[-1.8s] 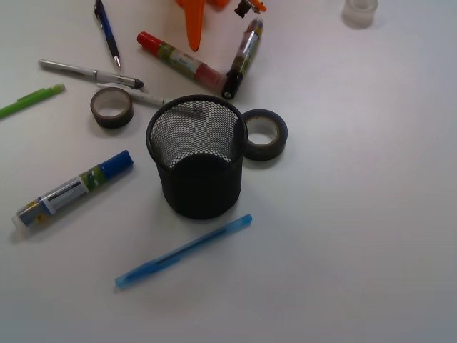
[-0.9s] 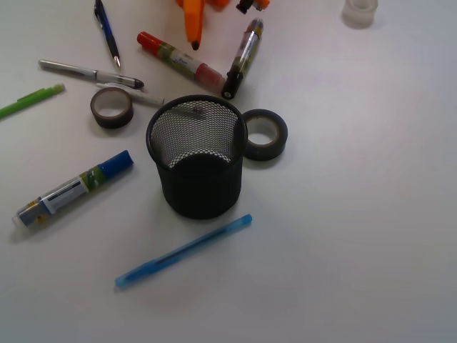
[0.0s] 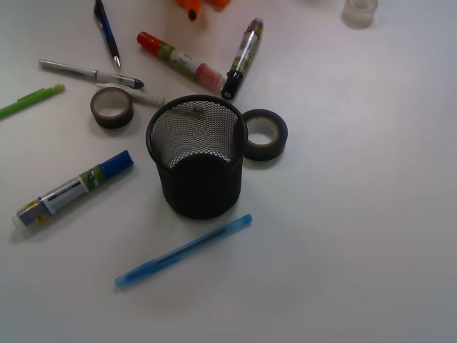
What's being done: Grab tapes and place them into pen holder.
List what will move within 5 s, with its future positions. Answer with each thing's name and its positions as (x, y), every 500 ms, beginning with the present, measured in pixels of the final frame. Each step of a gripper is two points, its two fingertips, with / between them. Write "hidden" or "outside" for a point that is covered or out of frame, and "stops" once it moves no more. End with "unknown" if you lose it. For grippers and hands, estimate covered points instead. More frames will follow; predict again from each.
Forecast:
small dark brown tape roll: (112, 108) (112, 108) (112, 108) (112, 108) (112, 108) (112, 108) hidden (105, 61) (196, 109) (202, 129) (201, 146)
clear tape roll: (360, 9) (354, 25) (353, 44) stops
orange gripper: (190, 2)/(193, 17) (190, 0)/(192, 12) outside outside outside (69, 124)/(104, 107) (58, 104)/(76, 92) (74, 71)/(90, 57) (174, 126)/(186, 109) (182, 141)/(195, 124) (228, 122)/(244, 102)

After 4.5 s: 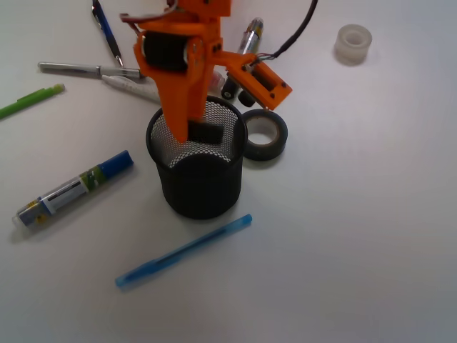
small dark brown tape roll: (202, 129) (201, 146) (199, 162) (198, 179) stops
clear tape roll: (353, 44) (353, 44) (353, 44) (353, 44) (353, 44) (353, 44) (353, 44) (355, 45) (362, 47) (330, 28) (256, 23)
orange gripper: (182, 141)/(195, 124) (228, 122)/(244, 102) (275, 102)/(293, 80) (321, 82)/(341, 59) (285, 59)/(329, 42) (309, 59)/(351, 41) (312, 60)/(352, 41) (322, 61)/(355, 42) (350, 60)/(363, 45) (316, 42)/(327, 29) (247, 34)/(254, 20)

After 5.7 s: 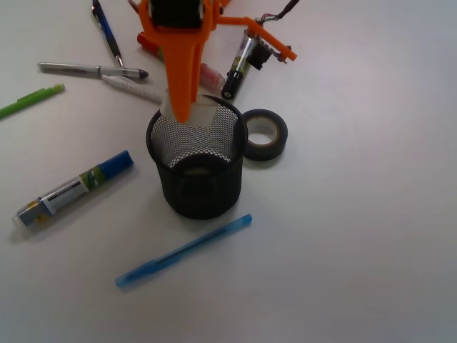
clear tape roll: (189, 109) (213, 122) (220, 155) stops
large black tape roll: (263, 135) (263, 135) (263, 135) (263, 135) (263, 135) (262, 136) (257, 140) (257, 141) stops
orange gripper: (182, 122)/(191, 103) (201, 147)/(213, 122) (210, 134)/(224, 106) (271, 90)/(265, 59) (297, 139)/(284, 106) (285, 152)/(269, 119) (284, 156)/(267, 123) (287, 155)/(269, 122) (295, 169)/(277, 137) (284, 166)/(268, 132) (283, 172)/(269, 144)

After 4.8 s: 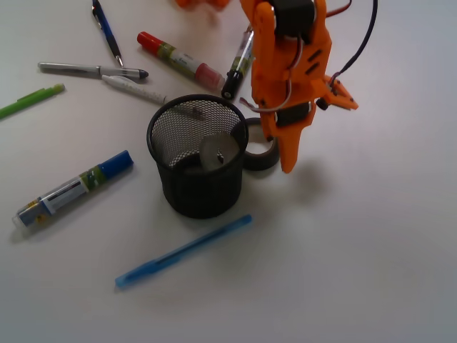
large black tape roll: (257, 144) (256, 144) (278, 125) (241, 70) (205, 83) (197, 119) (199, 149) (197, 164) stops
orange gripper: (287, 172)/(270, 139) (276, 171)/(267, 150) (291, 152)/(284, 134) (255, 87)/(252, 70) (210, 99)/(212, 81) (194, 142)/(198, 120) (186, 160)/(201, 130) (179, 143)/(202, 115) (164, 70)/(187, 48) (167, 20)/(180, 22) (191, 41)/(194, 42)

